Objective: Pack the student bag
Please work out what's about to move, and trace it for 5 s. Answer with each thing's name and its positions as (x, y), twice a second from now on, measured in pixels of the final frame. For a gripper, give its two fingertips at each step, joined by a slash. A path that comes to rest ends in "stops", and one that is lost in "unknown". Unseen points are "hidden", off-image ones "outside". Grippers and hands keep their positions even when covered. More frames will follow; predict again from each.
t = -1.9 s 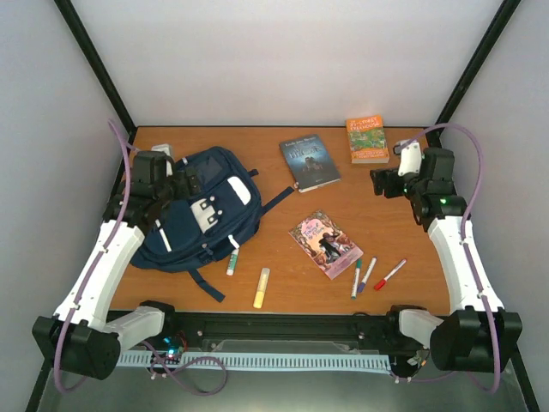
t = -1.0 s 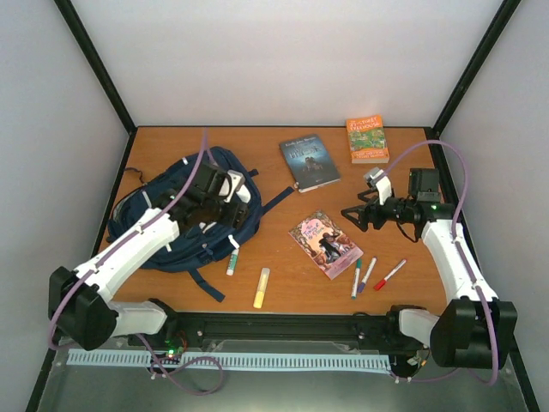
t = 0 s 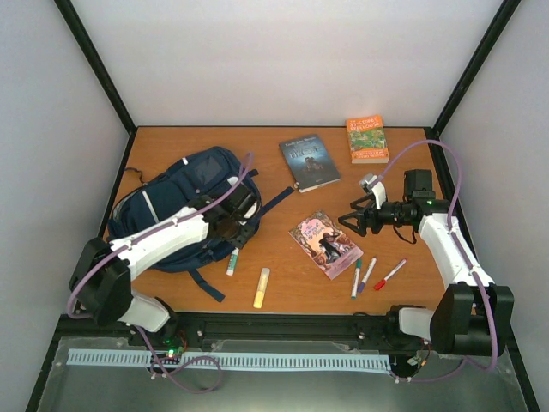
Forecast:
navy blue backpack: (190, 212) (191, 212) (203, 201) (217, 192) (219, 190) (217, 190) (216, 191) (219, 191) (213, 191) stops
green and white glue stick: (232, 262) (235, 262) (242, 263) (261, 261) (265, 261) stops
robot's left gripper: (233, 230)/(246, 238) (239, 233)/(245, 237) (261, 209)/(261, 209) (275, 168)/(279, 169) (222, 167)/(252, 169) (164, 209)/(190, 193) (157, 227)/(181, 208) (189, 233)/(213, 222) (202, 240)/(225, 231) (203, 243)/(227, 234) (212, 214)/(236, 204)
robot's right gripper: (339, 220)/(351, 206) (339, 221)/(350, 207) (339, 221)/(350, 207) (339, 222)/(350, 208) (335, 221)/(347, 208) (296, 217)/(311, 204) (263, 216)/(279, 204) (256, 212)/(273, 200) (254, 202)/(271, 191) (255, 202)/(273, 190) (272, 179)/(291, 167)

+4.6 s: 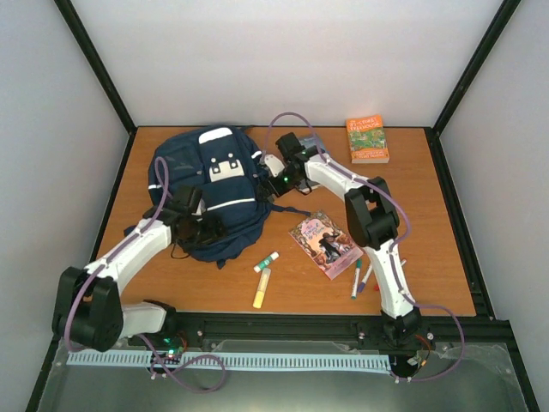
pink illustrated book: (326, 245) (326, 245) (326, 245) (326, 245) (326, 245) (326, 245) (326, 245) (329, 242) (331, 239) (332, 237) (332, 234)
robot's left gripper: (202, 242)/(227, 232) (223, 217)/(248, 210) (283, 248)/(308, 252) (280, 247)/(307, 251) (278, 246)/(304, 250) (274, 248)/(300, 251) (285, 254)/(308, 252) (296, 254)/(319, 245) (309, 246)/(330, 233) (309, 241)/(327, 230) (311, 237)/(324, 228)
robot's right gripper: (257, 200)/(275, 189) (290, 177)/(309, 165) (329, 222)/(347, 208) (336, 228)/(354, 213) (335, 229)/(354, 214) (334, 231)/(352, 215) (333, 235)/(344, 227) (339, 228)/(343, 225) stops

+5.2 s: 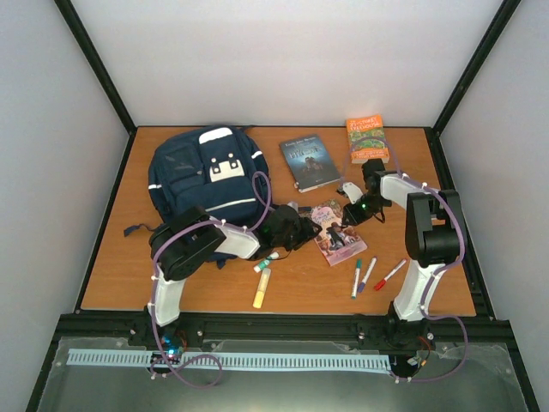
pink illustrated book: (333, 233) (325, 241) (321, 244) (321, 242) (320, 242) (317, 243) (317, 243) (318, 241) (318, 240) (315, 233) (299, 202)
robot's left gripper: (313, 235)/(323, 229) (303, 232)/(319, 222) (290, 236)/(308, 224) (297, 230)/(314, 219) (300, 226)/(312, 217) (313, 231)/(327, 222) (290, 239)/(309, 230) (292, 243)/(311, 233) (308, 238)/(320, 231) (306, 237)/(306, 237) (291, 205)/(291, 205)
robot's right gripper: (342, 225)/(346, 223) (336, 234)/(341, 232) (336, 241)/(341, 239) (338, 242)/(341, 241) (337, 242)/(341, 241) (334, 242)/(337, 241) (338, 239)/(343, 236) (331, 249)/(333, 248) (331, 249)/(333, 248) (332, 248)/(337, 245) (331, 216)/(344, 207)

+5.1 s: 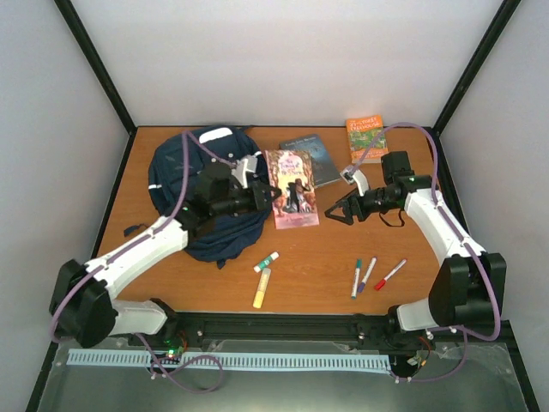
pink illustrated book: (292, 189) (293, 179) (292, 176) (291, 178) (291, 178) (291, 176) (312, 184) (331, 183) stops
robot's left gripper: (280, 193)/(280, 193) (277, 183)/(277, 183) (277, 180)/(277, 180) (274, 183)/(274, 183) (274, 183)/(274, 183) (274, 181)/(276, 181) (229, 187)/(253, 187) (227, 216)/(245, 222) (231, 223)/(248, 233) (238, 224)/(250, 233) (242, 221)/(244, 223)
robot's right gripper: (326, 214)/(337, 205) (315, 195)/(317, 189) (314, 196)/(309, 194) (314, 197)/(311, 196) (313, 192)/(310, 191) (311, 190)/(311, 190) (323, 199)/(324, 199) (346, 198)/(346, 197) stops

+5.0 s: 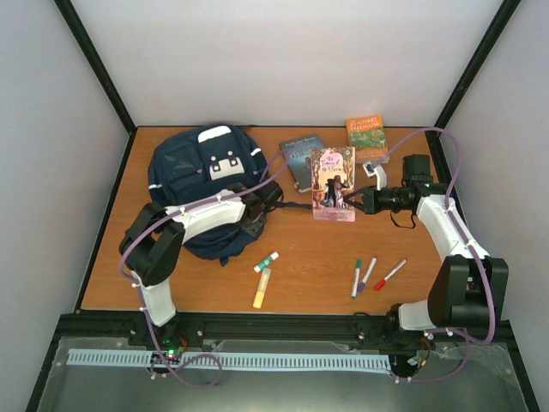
pink illustrated book: (333, 184) (310, 191) (286, 237) (258, 228) (238, 220) (234, 215) (229, 210) (227, 211) (227, 211) (226, 207) (223, 197)
robot's left gripper: (243, 221)/(244, 222) (241, 192)/(242, 193) (240, 186)/(242, 187) (234, 182)/(235, 182) (232, 180)/(233, 180) (232, 179)/(233, 179) (230, 181)/(231, 181) stops
robot's right gripper: (345, 199)/(346, 199) (324, 205)/(325, 205) (301, 244)/(301, 244) (270, 244)/(270, 244) (249, 213)/(249, 214) (236, 209)/(237, 210) (245, 218)/(255, 219) (256, 231)/(262, 225) (248, 239)/(248, 234) (241, 242)/(238, 230) (234, 229)/(233, 223)

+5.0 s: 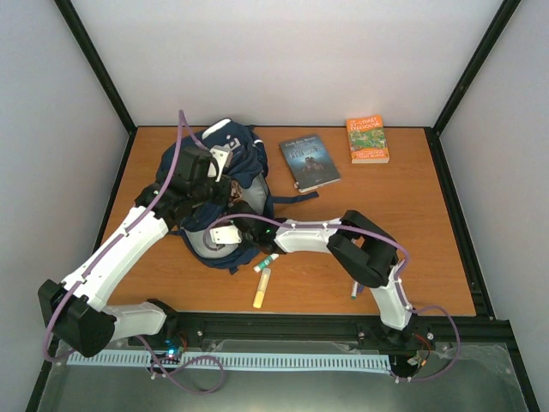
pink illustrated book: (223, 197) (222, 190) (220, 185) (220, 185) hidden hidden hidden hidden hidden hidden hidden
dark blue-grey book: (310, 162) (310, 162) (310, 162) (310, 162) (310, 162) (310, 162) (310, 162) (310, 162) (310, 162) (311, 164) (317, 173)
robot's left gripper: (228, 180)/(229, 181) (228, 180)/(229, 181) (228, 181)/(229, 181) (228, 181)/(229, 182) (228, 212)/(233, 213) (216, 208)/(245, 213) (222, 163)/(254, 166) (250, 162)/(278, 161) (278, 177)/(298, 172) (289, 179)/(302, 174) (299, 196)/(311, 193)
robot's right gripper: (233, 228)/(232, 222) (230, 215)/(229, 212) (232, 217)/(231, 210) (241, 233)/(240, 222) (301, 234)/(306, 218) (331, 215)/(347, 199) (338, 175)/(353, 167) (331, 173)/(343, 169) (329, 175)/(341, 172) (329, 176)/(336, 174) (335, 197)/(342, 195)

